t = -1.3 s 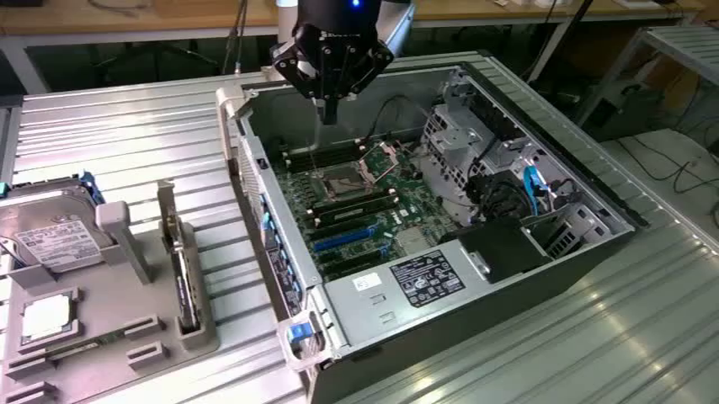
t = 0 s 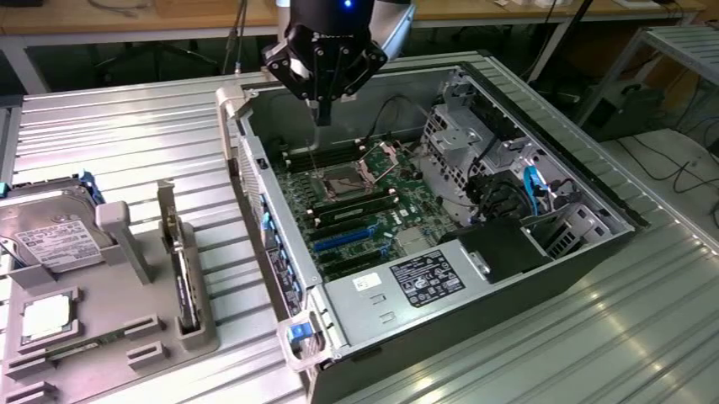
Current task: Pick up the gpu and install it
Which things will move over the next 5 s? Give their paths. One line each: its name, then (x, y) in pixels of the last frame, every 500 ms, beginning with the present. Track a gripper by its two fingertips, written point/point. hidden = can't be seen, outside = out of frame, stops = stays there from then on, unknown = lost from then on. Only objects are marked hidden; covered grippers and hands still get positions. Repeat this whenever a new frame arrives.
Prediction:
gripper: (322, 120)/(322, 120) (319, 121)/(318, 121) (315, 122)/(315, 122) (312, 123)/(311, 123) (307, 124)/(306, 124) (306, 127)/(306, 127) (304, 127)/(304, 127) (302, 127)/(302, 127) (300, 129)/(300, 129) (298, 131)/(297, 131) (296, 134)/(295, 134)

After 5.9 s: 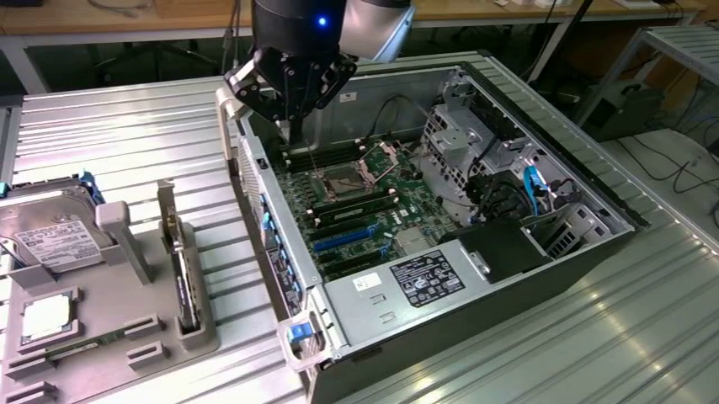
gripper: (292, 138)/(292, 138) (291, 141)/(290, 141) (290, 143)/(289, 143) (288, 145)/(288, 145) (288, 147)/(287, 147) (287, 149)/(287, 149) (285, 152)/(285, 152) (284, 156)/(284, 156) (283, 159)/(282, 160) (277, 164)/(277, 164) (273, 166)/(273, 166)

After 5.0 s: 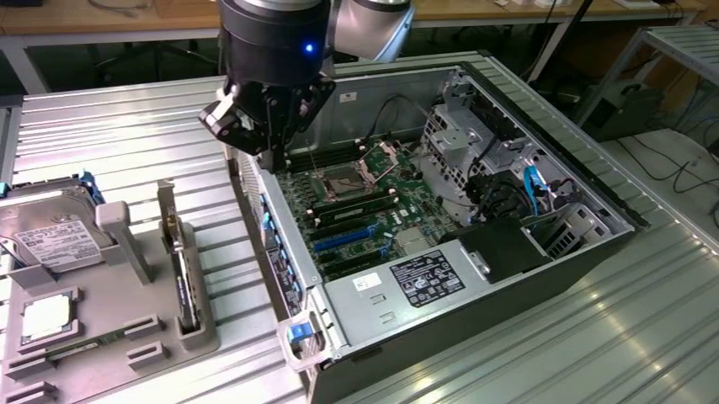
gripper: (273, 166)/(273, 166) (273, 167)/(273, 167) (274, 167)/(274, 168) (275, 167)/(274, 167) (273, 168)/(272, 168) (270, 168)/(269, 168) (269, 168)/(268, 168) (266, 168)/(265, 168) (263, 169)/(263, 169) (258, 170)/(258, 170) (252, 171)/(252, 171)

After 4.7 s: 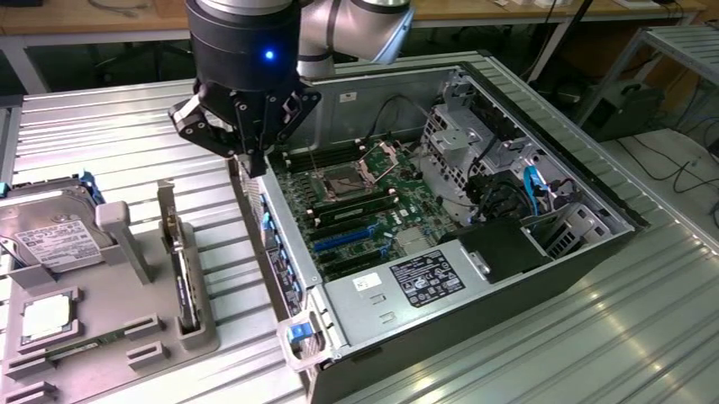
gripper: (256, 170)/(255, 170) (252, 171)/(251, 171) (252, 171)/(252, 172) (245, 173)/(244, 173) (236, 175)/(236, 175) (234, 175)/(233, 175) (228, 176)/(228, 177) (211, 180)/(210, 180) (193, 184)/(193, 184) (181, 187)/(180, 187) (165, 191)/(164, 191)

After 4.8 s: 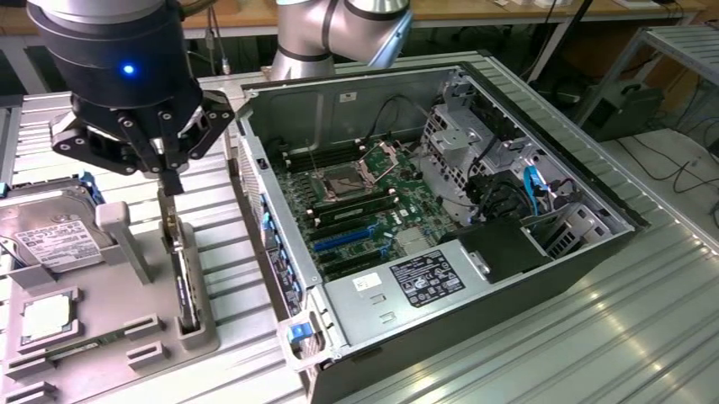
gripper: (171, 189)/(170, 189) (157, 193)/(156, 193) (146, 195)/(145, 196) (145, 195)/(145, 196) (145, 195)/(145, 196) (152, 194)/(138, 197) (163, 190)/(126, 200) (176, 186)/(109, 202) (177, 189)/(111, 206) (178, 193)/(113, 210) (179, 196)/(115, 213)

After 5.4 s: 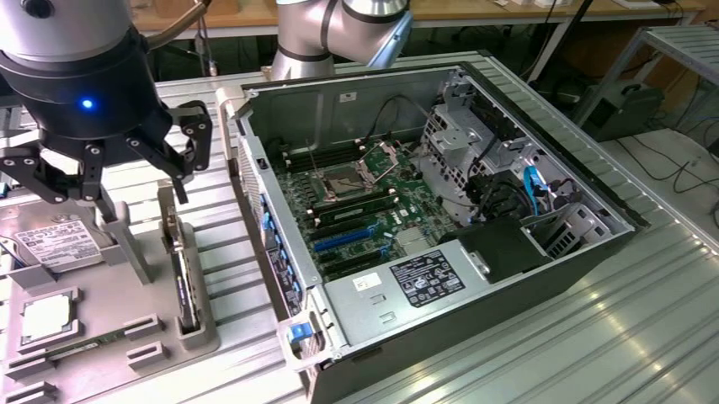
gripper: (180, 198)/(116, 214) (180, 201)/(117, 218) (181, 204)/(117, 221) (181, 207)/(118, 224) (182, 211)/(119, 228) (183, 214)/(120, 231) (183, 217)/(121, 234) (184, 220)/(122, 238) (185, 224)/(124, 241) (186, 227)/(125, 245) (187, 231)/(126, 248)

